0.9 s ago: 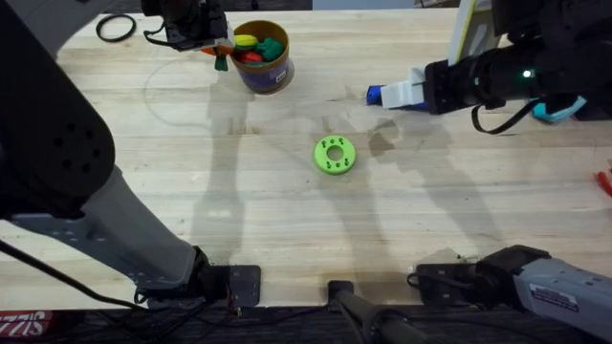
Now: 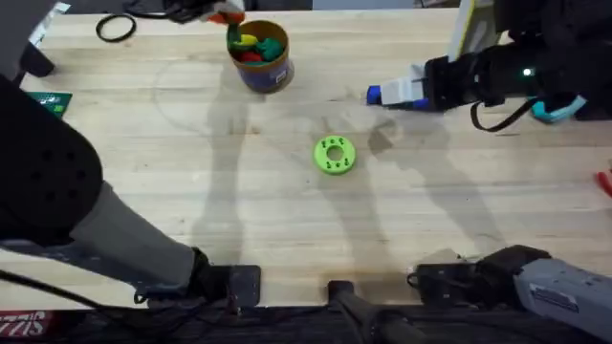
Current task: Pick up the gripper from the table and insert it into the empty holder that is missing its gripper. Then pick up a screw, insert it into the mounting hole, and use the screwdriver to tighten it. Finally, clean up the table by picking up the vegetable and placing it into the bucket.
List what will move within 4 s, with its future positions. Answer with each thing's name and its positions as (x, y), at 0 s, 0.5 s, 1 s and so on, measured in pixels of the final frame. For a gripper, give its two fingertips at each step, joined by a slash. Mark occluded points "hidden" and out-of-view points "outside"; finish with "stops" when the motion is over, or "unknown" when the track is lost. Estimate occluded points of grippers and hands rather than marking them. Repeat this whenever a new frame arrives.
toy carrot with green leaves: (231, 23) (242, 31) (252, 39) (260, 46) stops
left gripper: (223, 22)/(241, 20) (216, 22)/(249, 18) (208, 21)/(258, 16) (202, 24)/(264, 18) (196, 41)/(261, 35) (191, 56)/(258, 51) (188, 66)/(254, 61) (185, 76)/(249, 71) (184, 82)/(247, 76)
right gripper: (391, 95)/(441, 79) (400, 85)/(452, 71) (410, 76)/(463, 62) (419, 68)/(475, 55) (427, 63)/(486, 50) (435, 61)/(496, 49) (441, 69)/(499, 58) (446, 77)/(503, 68) (449, 82)/(505, 74)

